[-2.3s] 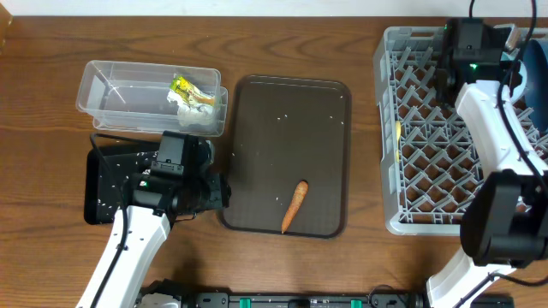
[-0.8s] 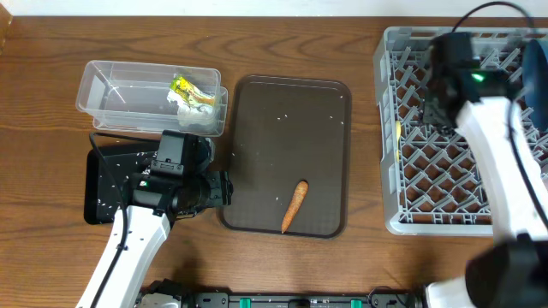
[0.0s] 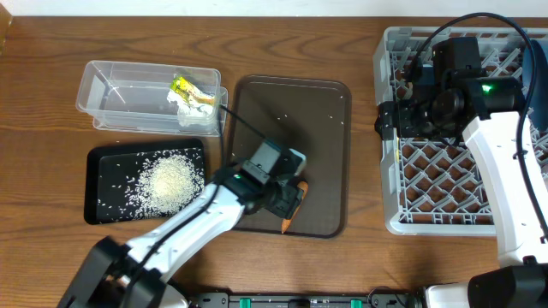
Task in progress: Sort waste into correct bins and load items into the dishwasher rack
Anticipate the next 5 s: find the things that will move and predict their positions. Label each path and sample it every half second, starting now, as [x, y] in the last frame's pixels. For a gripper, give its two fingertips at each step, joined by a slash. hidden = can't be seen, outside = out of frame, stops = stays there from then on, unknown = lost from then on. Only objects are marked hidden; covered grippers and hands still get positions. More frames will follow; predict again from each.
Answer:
orange carrot: [295, 205] [295, 205] [283, 206] [224, 200] [145, 190] [124, 191] [126, 196] [119, 203] stops
robot's left gripper: [279, 190]/[300, 202] [288, 201]/[304, 212] [290, 208]/[294, 211] [215, 173]/[221, 174] [121, 185]/[126, 181] [125, 194]/[129, 190] [122, 200]/[134, 189] [170, 162]/[192, 154] [193, 206]/[221, 205] [157, 200]/[201, 205] [149, 200]/[196, 206]
robot's right gripper: [376, 127]/[418, 126] [376, 128]/[418, 126] [376, 128]/[418, 126] [376, 128]/[418, 126] [376, 128]/[418, 127] [376, 130]/[418, 128] [376, 130]/[418, 128] [372, 110]/[415, 108] [406, 137]/[449, 145] [411, 155]/[458, 157] [408, 194]/[456, 195]

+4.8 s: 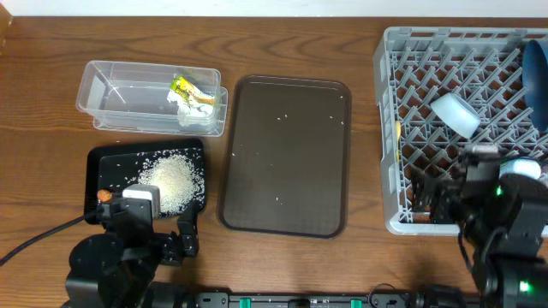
robot's left gripper: [149, 197]/[196, 203] [149, 200]/[196, 206] [149, 200]/[196, 206] [149, 201]/[196, 206] [149, 201]/[196, 206] [149, 201]/[196, 206] [149, 201]/[196, 206] [149, 201]/[197, 206] [142, 206]/[191, 209] [149, 185]/[192, 184] [157, 175]/[198, 175]
robot's right gripper: [412, 177]/[460, 177] [407, 202]/[454, 203] [407, 203]/[454, 204] [402, 187]/[454, 178] [395, 174]/[445, 164] [391, 180]/[440, 170] stops

